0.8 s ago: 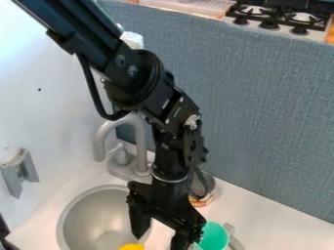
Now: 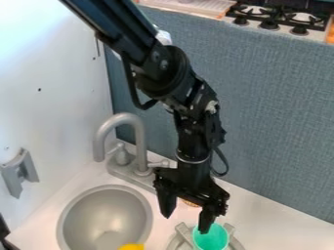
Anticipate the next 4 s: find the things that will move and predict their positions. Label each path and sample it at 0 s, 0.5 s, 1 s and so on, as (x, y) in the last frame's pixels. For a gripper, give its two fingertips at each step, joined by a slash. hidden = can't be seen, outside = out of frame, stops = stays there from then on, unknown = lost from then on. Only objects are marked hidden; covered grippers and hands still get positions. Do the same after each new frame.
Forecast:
black robot gripper: (167, 218)/(202, 233) (172, 225)/(206, 241) (170, 237)/(198, 248) (178, 242)/(194, 248) (183, 245)/(192, 248) outside outside outside outside

